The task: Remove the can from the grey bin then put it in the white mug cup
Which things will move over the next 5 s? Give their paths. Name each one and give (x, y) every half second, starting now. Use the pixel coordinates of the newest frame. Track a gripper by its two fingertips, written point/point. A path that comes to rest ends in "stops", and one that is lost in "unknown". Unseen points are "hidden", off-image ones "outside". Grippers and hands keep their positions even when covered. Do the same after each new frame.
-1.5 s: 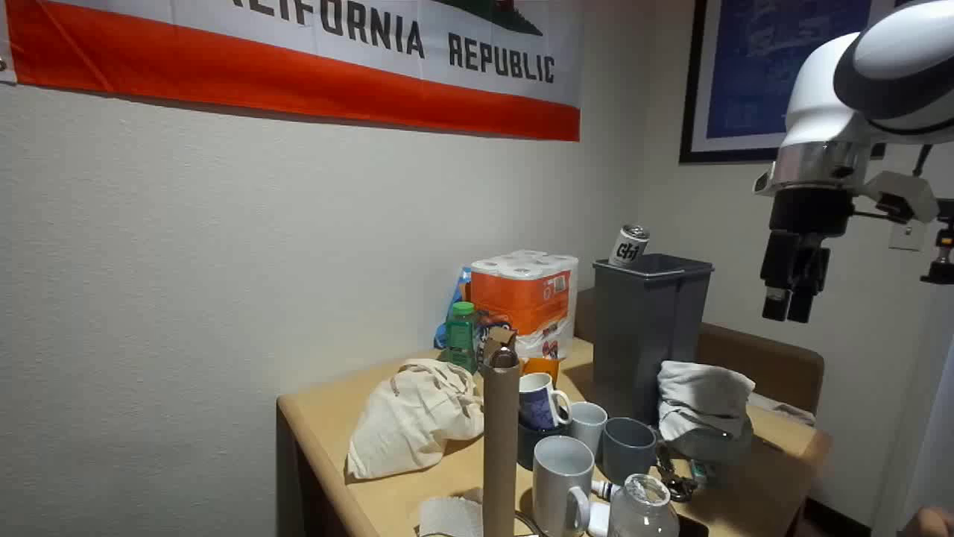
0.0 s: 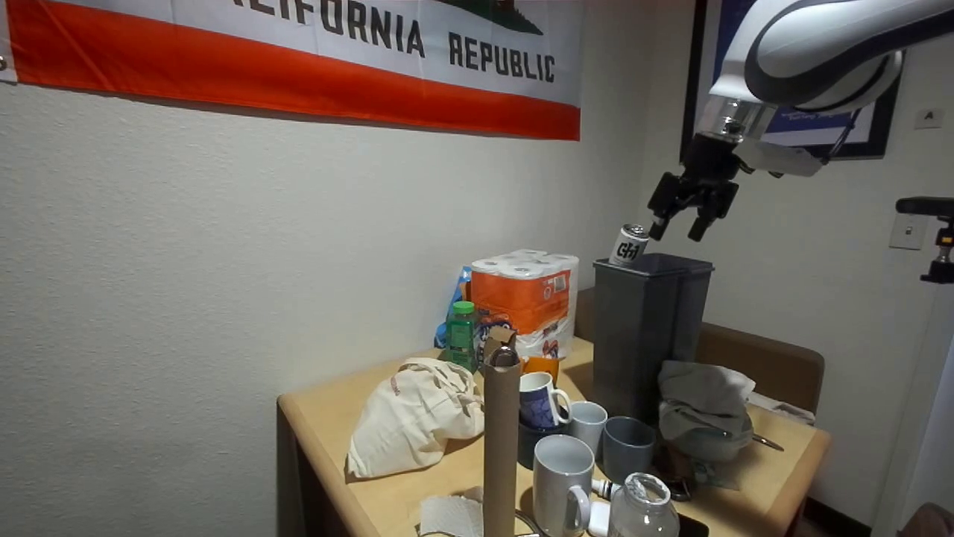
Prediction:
white drink can: (623, 264) (623, 264) (623, 264) (624, 264) (624, 255) (624, 215) (619, 188) (593, 239) (584, 309) (586, 333) (588, 358)
gripper: (691, 240)/(656, 240) (681, 220)/(642, 220) (662, 234)/(625, 234) (645, 240)/(621, 240) (643, 237)/(620, 237) (643, 196)/(618, 195) (639, 165)/(613, 163) (611, 219)/(585, 217) (601, 287)/(576, 287) (616, 330)/(590, 330) (615, 349)/(590, 350)

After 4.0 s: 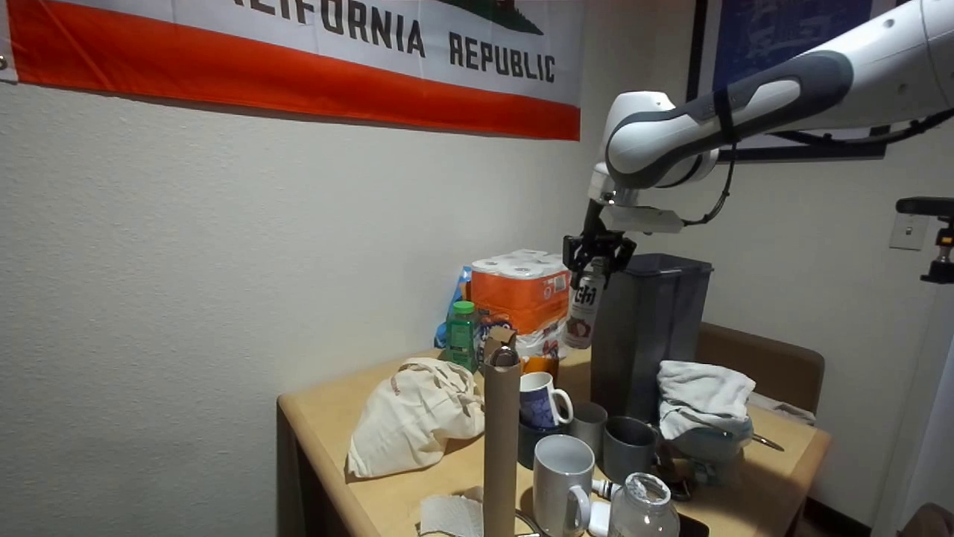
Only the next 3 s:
white drink can: (584, 309) (586, 333) (588, 358) (590, 377) (594, 385) (591, 399) (589, 412)
gripper: (601, 287)/(576, 287) (616, 330)/(590, 330) (615, 349)/(590, 350) (604, 352)/(579, 353) (611, 355)/(587, 359) (617, 354)/(580, 361) (606, 320)/(569, 326)

